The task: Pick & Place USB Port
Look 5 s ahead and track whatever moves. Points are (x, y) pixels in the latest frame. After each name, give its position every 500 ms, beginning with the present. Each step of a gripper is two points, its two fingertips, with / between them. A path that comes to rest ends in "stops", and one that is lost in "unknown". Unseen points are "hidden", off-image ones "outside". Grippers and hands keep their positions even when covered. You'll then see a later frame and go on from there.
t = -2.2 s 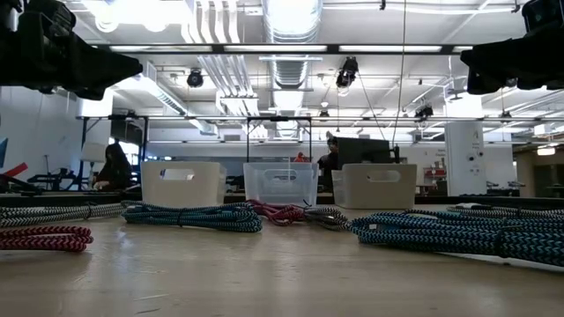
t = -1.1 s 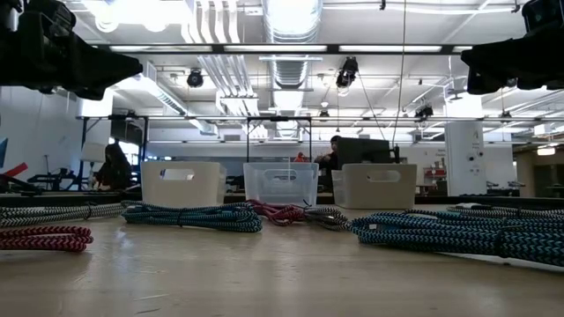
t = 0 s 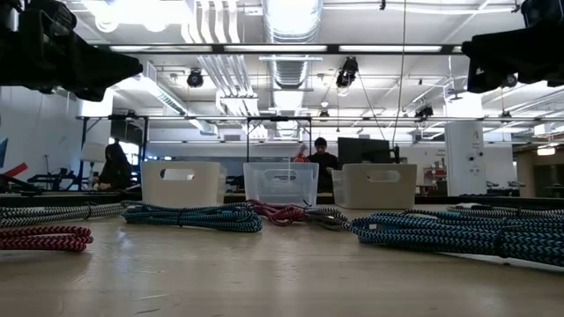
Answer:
black-and-white braided cable: (67, 213) (67, 213) (67, 213) (67, 213) (67, 213) (68, 213) (80, 200) (134, 144) (179, 99) (185, 133) hidden
robot's left gripper: (138, 73)/(135, 69) (139, 76)/(136, 69) (146, 62)/(142, 48) (156, 84)/(154, 73) (133, 151)/(134, 145) (107, 198)/(112, 200) (103, 212)/(107, 213) (169, 137)/(170, 137) (199, 93)/(200, 92) (196, 124)/(198, 124) (194, 164)/(196, 165)
robot's right gripper: (470, 44)/(463, 47) (450, 37)/(445, 43) (438, 6)/(430, 19) (401, 44)/(396, 57) (387, 104)/(383, 112) stops

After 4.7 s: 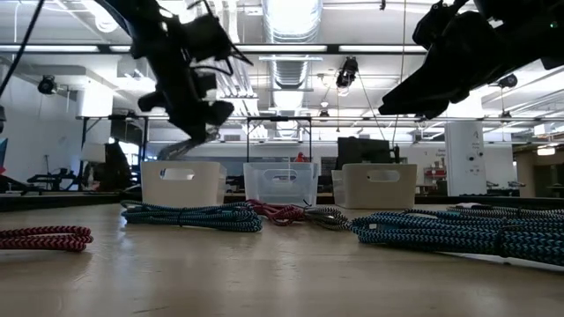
white plastic bin: (183, 185) (189, 183) (193, 184) (195, 184) (195, 184) (195, 184) (195, 184) (195, 184) (195, 184) (184, 178) (183, 181)
robot's left gripper: (200, 138)/(201, 138) (192, 179)/(194, 180) (189, 187)/(194, 190) (191, 176)/(197, 180) (198, 122)/(204, 123) (210, 141)/(213, 141) (208, 153)/(208, 153) (201, 160)/(203, 164) (200, 164)/(200, 167) (183, 173)/(183, 173) (178, 164)/(178, 164)

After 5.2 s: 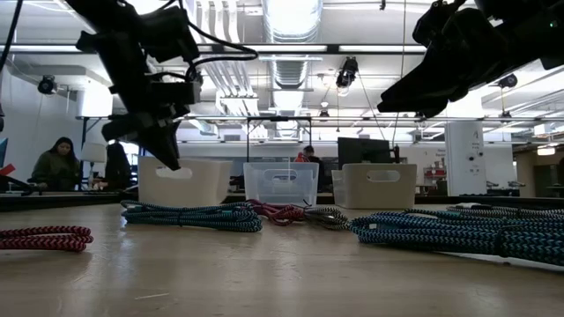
black-and-white braided cable: (323, 217) (323, 217) (323, 217) (323, 217) (323, 217) (323, 217) (323, 217) (323, 217) (323, 216) (312, 194) (263, 118)
red braided cable: (274, 212) (274, 212) (274, 212) (274, 212) (274, 212) (274, 212) (274, 212) (274, 212) (271, 211) (239, 211) (233, 211)
robot's left gripper: (175, 165)/(175, 166) (176, 166)/(176, 166) (176, 166)/(175, 167) (182, 153)/(177, 158) (220, 101)/(217, 100) (226, 121)/(221, 119) (256, 116)/(245, 110) (311, 168)/(301, 173) (304, 217)/(294, 227) (293, 209)/(291, 210) (250, 113)/(250, 113)
robot's right gripper: (381, 101)/(378, 109) (381, 101)/(378, 109) (381, 101)/(378, 109) (381, 101)/(378, 109) (381, 102)/(379, 112) (399, 136)/(401, 144) (380, 143)/(382, 149) (400, 146)/(402, 151) stops

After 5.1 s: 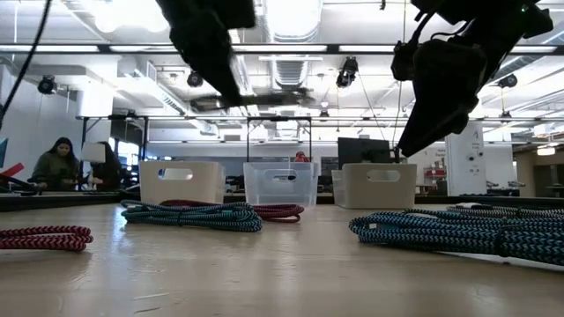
black-and-white braided cable: (251, 100) (179, 114) hidden hidden hidden hidden hidden hidden hidden hidden hidden
black-and-white braided cable: (513, 214) (513, 214) (513, 214) (513, 214) (513, 214) (513, 214) (513, 214) (513, 214) (513, 215) (514, 216) (496, 202)
robot's left gripper: (237, 102)/(236, 102) (174, 113)/(175, 113) (181, 150)/(183, 150) (182, 174)/(184, 174) (183, 196)/(188, 195) (191, 181)/(197, 180) (203, 143)/(208, 141) (235, 106)/(238, 104) (240, 100)/(242, 97) stops
robot's right gripper: (402, 149)/(405, 155) (401, 148)/(404, 154) (401, 148)/(403, 154) (401, 148)/(403, 154) (401, 148)/(403, 154) (404, 153)/(406, 158) (407, 153)/(411, 158) (441, 183)/(448, 186) (473, 201)/(479, 205) (490, 216)/(495, 218) (479, 212)/(480, 212)

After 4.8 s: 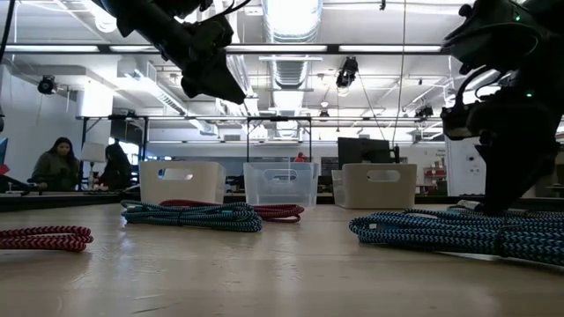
black-and-white braided cable: (513, 216) (470, 180) (392, 122) (339, 77) (333, 68) (333, 68) (330, 67) (327, 75) (309, 84) (257, 99) (201, 113)
robot's left gripper: (240, 100)/(241, 97) (239, 106)/(242, 103) (254, 91)/(255, 86) (267, 93)/(269, 87) (309, 91)/(314, 78) (333, 76)/(338, 63) (333, 69)/(337, 59) (333, 76)/(334, 74) (329, 87)/(330, 85) (250, 90)/(252, 89) (198, 130)/(201, 130)
robot's right gripper: (490, 216)/(492, 217) (421, 168)/(421, 169) (354, 98)/(354, 98) (321, 58)/(321, 58) (318, 49)/(319, 50) (318, 50)/(319, 51) (315, 44)/(315, 45) (317, 51)/(318, 52) (323, 66)/(326, 71) (331, 81)/(334, 86) (331, 79)/(333, 83)

